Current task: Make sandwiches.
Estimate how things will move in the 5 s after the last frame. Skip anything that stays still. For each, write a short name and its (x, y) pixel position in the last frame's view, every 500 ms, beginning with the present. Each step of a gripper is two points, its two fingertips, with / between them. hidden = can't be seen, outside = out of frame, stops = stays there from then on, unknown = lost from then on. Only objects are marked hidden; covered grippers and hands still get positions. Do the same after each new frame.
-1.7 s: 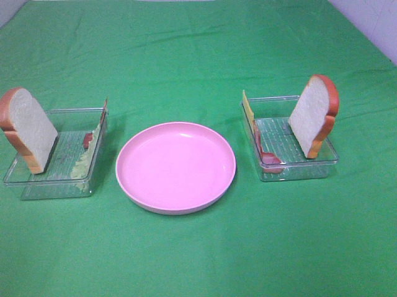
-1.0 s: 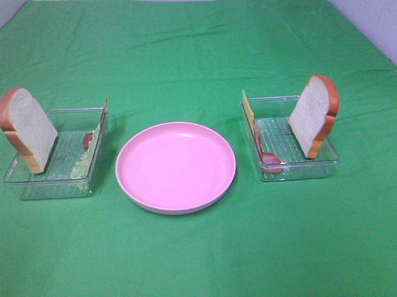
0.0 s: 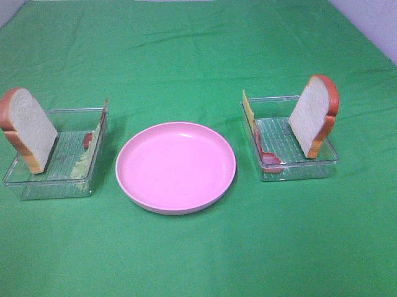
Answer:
white bread slice: (29, 130) (29, 130) (29, 130) (29, 130) (29, 130) (29, 130) (29, 130) (70, 113) (116, 93) (161, 90) (186, 141)
left gripper: outside outside outside outside (1, 115)/(24, 115) (4, 114)/(24, 114) (7, 113)/(23, 112) (45, 95)/(61, 92) (88, 75)/(105, 71) (131, 72)/(148, 66) (163, 124)/(179, 119)

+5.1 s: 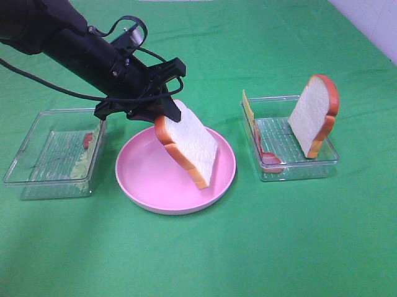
white bread slice: (187, 144) (182, 155) (173, 168) stops
lettuce leaf: (87, 157) (87, 157) (87, 157) (87, 157) (87, 157) (87, 157) (87, 157) (86, 157) (118, 124) (197, 139) (187, 154)
left gripper: (164, 126)/(179, 121) (156, 134)/(190, 122) (127, 108)/(167, 104) (97, 110)/(139, 111) (67, 117)/(112, 122) (76, 132)/(109, 136) (85, 147)/(107, 149) (91, 147)/(99, 150) (116, 114)/(120, 114) (192, 129)/(196, 130) (173, 144)/(178, 145)

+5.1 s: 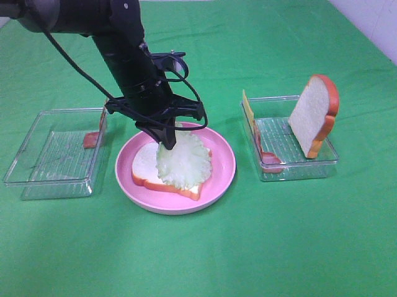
bacon strip: (98, 127) (98, 127) (98, 127) (98, 127) (98, 127) (99, 126) (120, 108) (140, 90) (203, 94) (219, 122) (210, 142)
left gripper: (166, 148)/(171, 149) (141, 112)/(168, 116) (110, 81)/(155, 87) (75, 83)/(121, 85) (73, 111)/(114, 113) (87, 115)/(114, 117) (107, 94)/(124, 95) (127, 73)/(135, 73) (189, 76)/(194, 76) (208, 108)/(213, 108) (205, 130)/(209, 130)

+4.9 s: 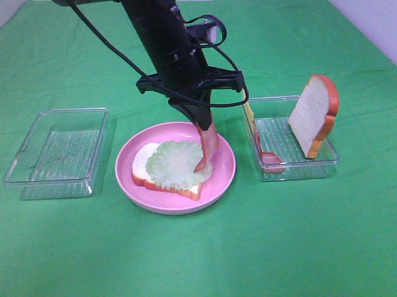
bacon strip: (207, 140) (225, 148) (183, 147) (174, 153) (168, 157) stops
left gripper: (202, 130)/(207, 130) (217, 130)/(221, 130) (171, 126)/(175, 126) (154, 121)/(184, 128) (136, 96)/(186, 109) (106, 39)/(158, 49) (51, 69)/(77, 72) outside outside outside outside

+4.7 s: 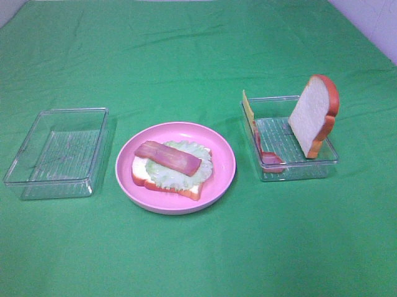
bacon strip: (264, 152) (264, 152) (264, 152) (263, 150) (250, 126) (236, 102) (212, 87) (142, 126) (156, 147) (175, 155) (175, 155)
right gripper: outside outside outside (244, 133)/(272, 133) (237, 107)/(257, 107) (231, 81)/(243, 81) (213, 65)/(218, 65) (141, 106)/(146, 106) (158, 131)/(167, 130) (179, 130)/(203, 128) (200, 121)/(226, 118)

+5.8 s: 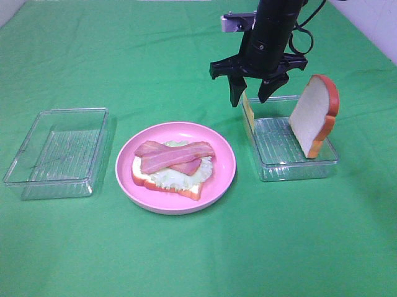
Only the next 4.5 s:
yellow cheese slice: (248, 113) (234, 108) (220, 102) (203, 103) (173, 129) (164, 143) (169, 149) (174, 156) stops
right gripper: (234, 106)/(262, 103) (226, 100)/(245, 98) (218, 94)/(229, 93) (205, 95)/(210, 95) (174, 119)/(178, 119) (178, 119)/(191, 117) (207, 101)/(233, 96) (236, 84)/(275, 74) (275, 71)/(321, 63) (291, 90)/(336, 89)

